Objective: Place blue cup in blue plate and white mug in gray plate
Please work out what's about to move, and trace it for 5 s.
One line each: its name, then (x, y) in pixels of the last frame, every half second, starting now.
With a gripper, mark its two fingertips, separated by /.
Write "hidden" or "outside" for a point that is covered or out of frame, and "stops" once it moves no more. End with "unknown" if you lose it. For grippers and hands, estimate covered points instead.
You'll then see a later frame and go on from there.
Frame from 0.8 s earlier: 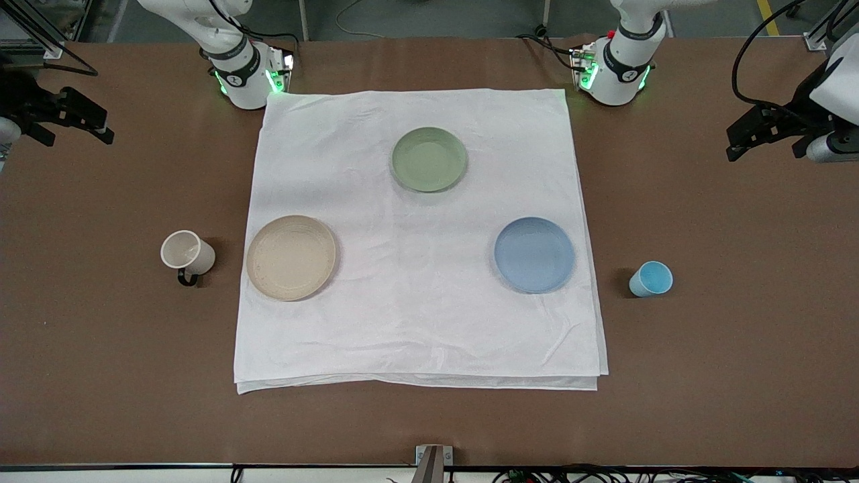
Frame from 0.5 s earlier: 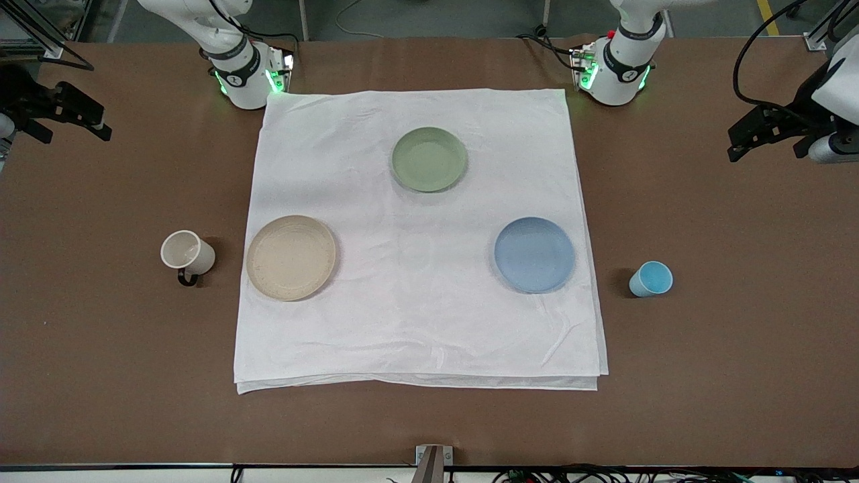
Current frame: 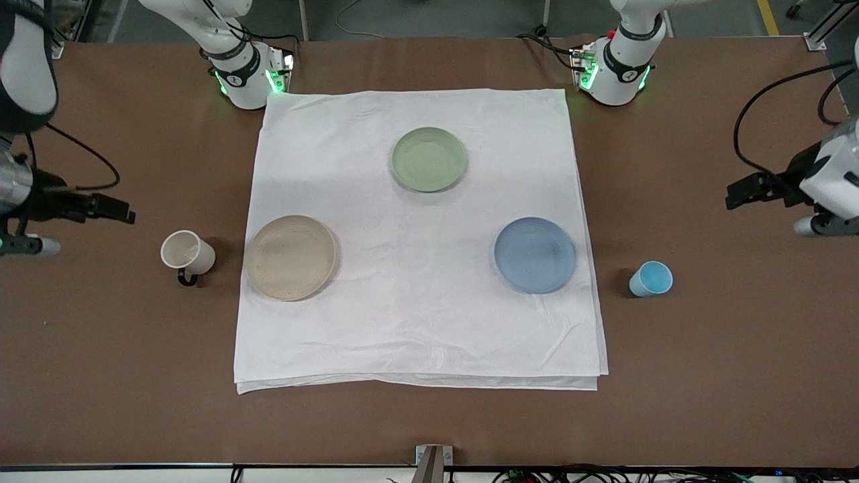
white mug with black handle: (188, 255) (188, 255) (188, 255) (185, 250) (226, 235) (279, 234) (290, 236) (285, 241) (283, 247) stops
blue cup: (651, 279) (651, 279) (651, 279) (651, 279) (626, 283) (548, 261) (538, 259) stops
robot's left gripper: (728, 205)/(781, 203) (685, 255)/(726, 252) (669, 275)/(695, 273) (662, 279)/(674, 278) (639, 284)/(640, 283) (553, 258)/(554, 258) (546, 257)/(552, 254) (573, 269)/(607, 256) (671, 272)/(725, 260) (725, 193)/(784, 186) (714, 144)/(771, 139)
robot's right gripper: (87, 218)/(132, 219) (134, 281)/(170, 284) (164, 281)/(194, 284) (185, 273)/(192, 274) (233, 262)/(236, 262) (282, 256)/(284, 257) (292, 258)/(294, 258) (278, 268)/(289, 272) (261, 275)/(283, 279) (144, 250)/(185, 249) (52, 200)/(106, 202)

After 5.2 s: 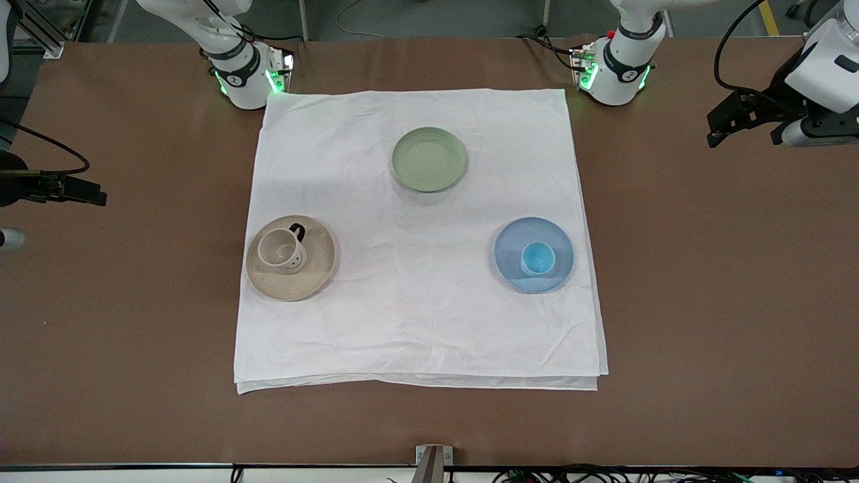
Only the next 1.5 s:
robot's right gripper: (49, 197)/(103, 199) (58, 179)/(110, 181) (59, 146)/(111, 147) (60, 146)/(111, 147)

